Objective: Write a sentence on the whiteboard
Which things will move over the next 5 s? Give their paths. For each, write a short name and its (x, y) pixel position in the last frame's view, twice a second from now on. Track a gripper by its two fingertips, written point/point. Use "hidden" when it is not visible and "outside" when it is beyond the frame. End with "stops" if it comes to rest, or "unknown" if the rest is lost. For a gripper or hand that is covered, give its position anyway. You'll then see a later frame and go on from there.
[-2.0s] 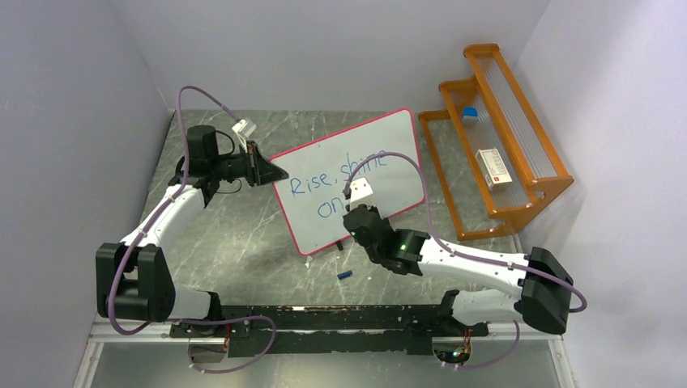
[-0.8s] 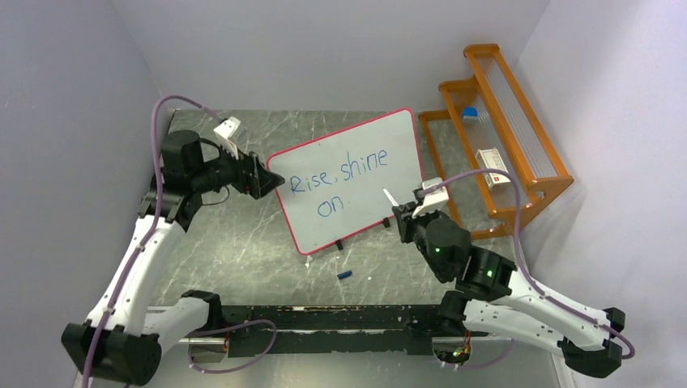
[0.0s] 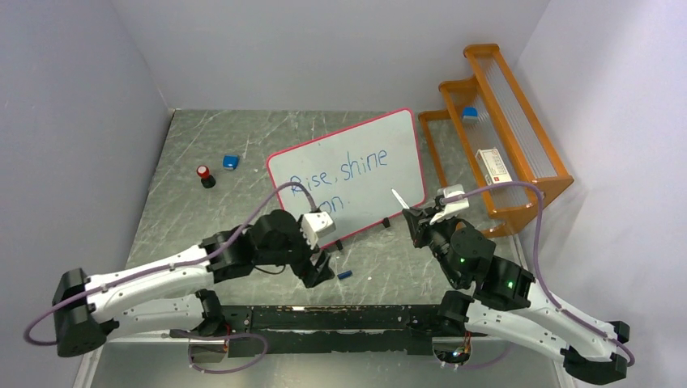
white marker pen: (408, 209) (410, 209) (413, 208) (416, 208) (418, 208) (419, 208) (415, 210) (390, 219) (362, 233) (351, 242) (348, 239)
robot's left gripper: (320, 250)/(334, 273) (340, 264)/(350, 283) (342, 270)/(348, 283) (342, 271)/(345, 280) (343, 273)/(346, 280) (344, 277)/(344, 278) (332, 267)/(333, 268) (319, 231)/(320, 232) (310, 223)/(310, 224) stops
robot's right gripper: (407, 208)/(409, 207) (409, 208)/(411, 207) (412, 207)/(414, 207) (414, 207)/(415, 207) (416, 207)/(418, 206) (417, 207)/(419, 207) (414, 210)/(416, 209) (389, 217)/(390, 216) (358, 237)/(359, 236) (350, 243)/(350, 241) (351, 238)/(351, 237)

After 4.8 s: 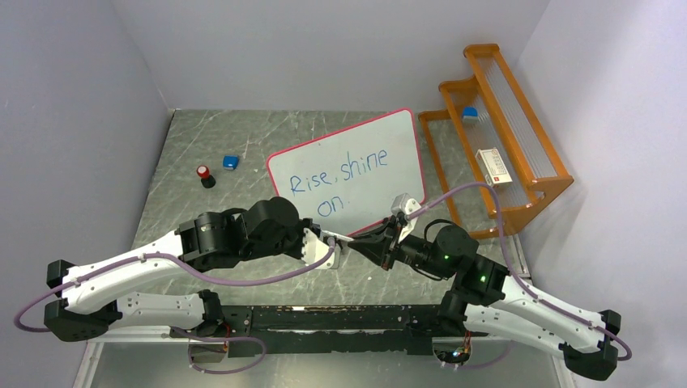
white marker pen: (348, 239) (348, 238) (347, 239) (346, 241) (343, 241) (341, 237) (342, 229) (344, 222) stops
robot's left gripper: (311, 225)/(311, 226) (311, 225)/(311, 226) (312, 227)/(311, 228) (313, 231)/(312, 232) (316, 233)/(315, 234) (312, 225)/(310, 236) (298, 182)/(321, 217) (294, 190)/(325, 195) (302, 200)/(322, 194) (317, 200)/(325, 197) (324, 201)/(328, 199)
robot's right gripper: (350, 240)/(351, 238) (350, 238)/(350, 237) (349, 238)/(350, 237) (345, 239)/(346, 238) (339, 240)/(340, 238) (329, 236)/(330, 235) (335, 225)/(336, 224) (340, 221)/(341, 219) stops

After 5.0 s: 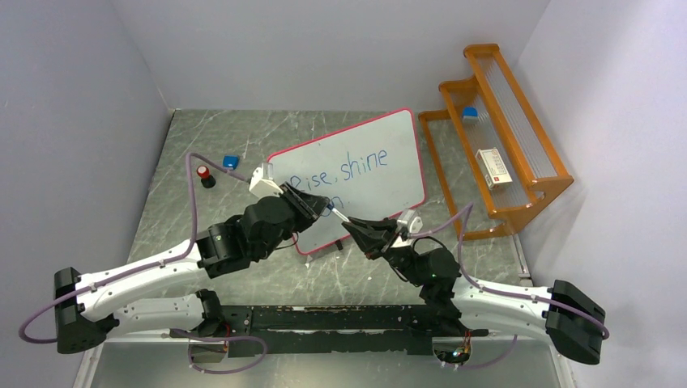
white marker pen: (348, 221) (348, 216) (352, 203) (356, 206) (348, 246) (344, 276) stops
blue marker cap: (328, 206) (328, 199) (337, 186) (341, 189) (331, 236) (325, 271) (327, 265) stops
robot's left gripper: (325, 201)/(328, 198) (330, 198)/(332, 197) (351, 225)/(351, 225) (323, 208)/(334, 207) (288, 180)/(312, 184) (247, 166)/(277, 169) (218, 181)/(255, 184) (193, 193)/(229, 193) (173, 204)/(205, 202) (177, 208)/(209, 205) (178, 209)/(211, 206)
robot's right gripper: (345, 220)/(346, 218) (348, 215)/(349, 214) (353, 206)/(354, 205) (359, 209)/(360, 208) (340, 243)/(341, 242) (343, 277)/(344, 276) (344, 270)/(357, 263) (370, 214)/(400, 211) (433, 202)/(464, 205) (440, 206)/(471, 208) (441, 207)/(473, 209)

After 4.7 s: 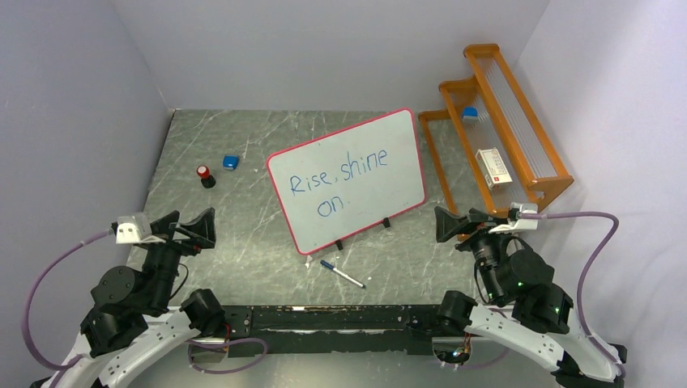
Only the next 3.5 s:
robot's right gripper: (439, 205)/(471, 207) (442, 207)/(473, 209) (441, 206)/(472, 208) (438, 207)/(470, 208) (438, 206)/(470, 208) (438, 207)/(470, 208) (430, 209)/(463, 206) (414, 211)/(447, 204)

